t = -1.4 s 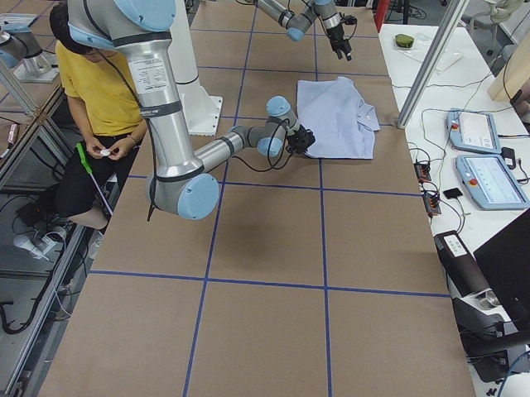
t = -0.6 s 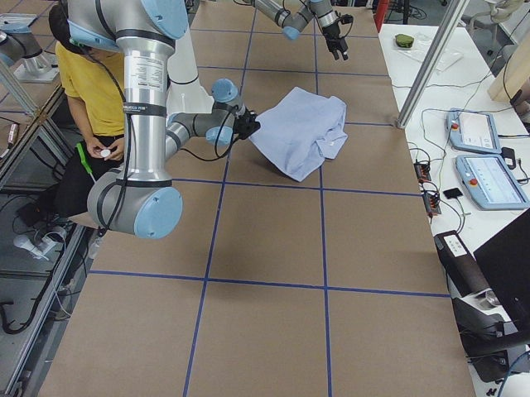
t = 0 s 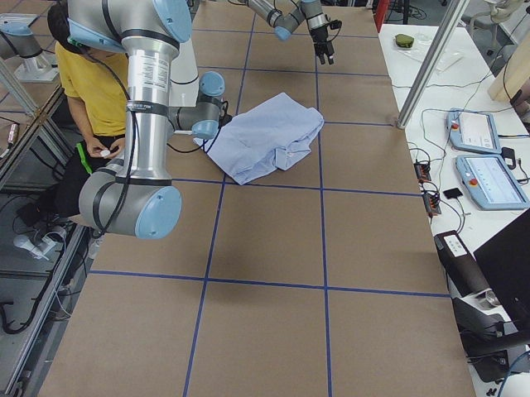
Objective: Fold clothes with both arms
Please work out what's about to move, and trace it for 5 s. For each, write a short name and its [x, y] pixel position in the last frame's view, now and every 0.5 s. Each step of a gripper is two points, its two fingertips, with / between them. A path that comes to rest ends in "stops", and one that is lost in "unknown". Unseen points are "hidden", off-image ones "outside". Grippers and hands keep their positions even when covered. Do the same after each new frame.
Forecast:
light blue shirt: [263, 138] [263, 138] [263, 138] [263, 138] [264, 138] [270, 135] [284, 128] [296, 122] stops
robot's left gripper: [323, 65]/[331, 65] [296, 80]/[303, 80] [282, 91]/[290, 93] [281, 93]/[287, 95] [283, 94]/[285, 95] [289, 91]/[289, 91] [324, 87]/[324, 87] [352, 86]/[355, 88] [351, 76]/[359, 80] [342, 73]/[349, 76] [340, 72]/[348, 75]
robot's right gripper: [210, 116]/[202, 120] [268, 110]/[250, 122] [301, 120]/[285, 135] [305, 119]/[290, 134] [306, 119]/[290, 134] [306, 122]/[291, 137] [307, 124]/[291, 138] [308, 125]/[292, 140] [297, 123]/[283, 138] [277, 117]/[263, 131] [261, 118]/[249, 131]

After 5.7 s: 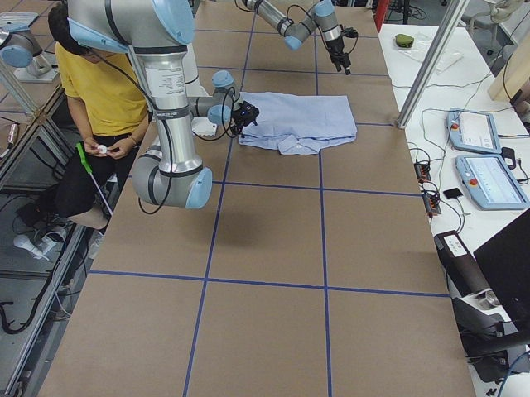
robot's right gripper: [255, 125]/[244, 137] [254, 128]/[246, 136] [250, 132]/[250, 132] [248, 130]/[248, 130] [247, 136]/[247, 136] [246, 138]/[243, 140] [249, 131]/[236, 143] [247, 131]/[233, 142] [248, 133]/[235, 144] [248, 135]/[236, 144] [245, 139]/[241, 142]

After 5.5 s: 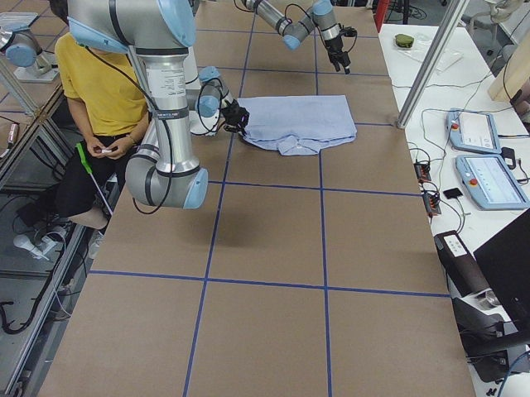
robot's left gripper: [339, 72]/[347, 74] [322, 71]/[331, 71] [281, 77]/[291, 75] [247, 89]/[258, 88] [237, 94]/[247, 95] [232, 97]/[241, 98] [232, 99]/[240, 100] [234, 100]/[241, 101] [238, 100]/[238, 100] [240, 96]/[240, 96] [240, 93]/[240, 93]

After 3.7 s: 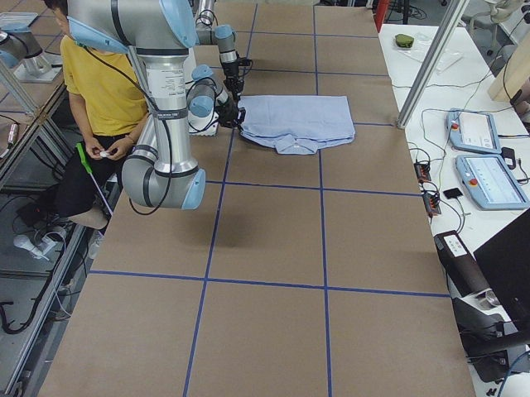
light blue shirt: [296, 122] [296, 122] [296, 121] [296, 120] [297, 119] [298, 119] [300, 118] [304, 118] [307, 121] stops
robot's left gripper: [236, 101]/[239, 101] [239, 98]/[239, 98] [240, 95]/[240, 95] [239, 88]/[239, 88] [237, 72]/[237, 72] [254, 59]/[254, 59] [288, 59]/[288, 59] [310, 66]/[310, 66] [321, 77]/[321, 77] [328, 83]/[328, 83] [335, 76]/[344, 76]
robot's right gripper: [242, 130]/[242, 130] [242, 130]/[241, 130] [241, 129]/[241, 129] [242, 122]/[242, 122] [240, 107]/[240, 108] [259, 95]/[258, 96] [297, 98]/[297, 98] [321, 108]/[320, 108] [333, 112]/[332, 112] [341, 119]/[341, 119] [359, 115]/[348, 121]

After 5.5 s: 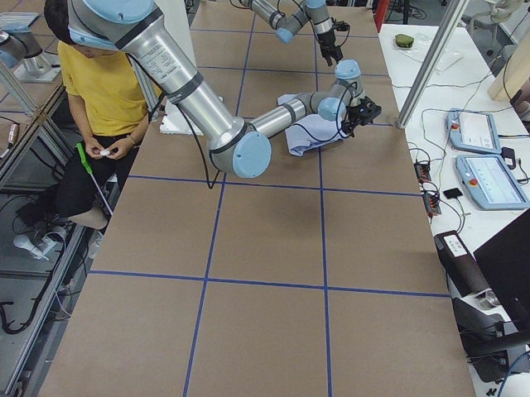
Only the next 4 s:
robot's left gripper: [331, 66]/[339, 68] [324, 40]/[323, 45] [323, 10]/[316, 18] outside/[311, 3] outside/[309, 1] stops
robot's right gripper: [370, 124]/[353, 137] [368, 171]/[359, 190] [344, 235]/[347, 260] [307, 269]/[312, 298] [309, 252]/[313, 280] [311, 240]/[315, 267] [307, 241]/[313, 268] [305, 236]/[309, 263] [304, 234]/[309, 261]

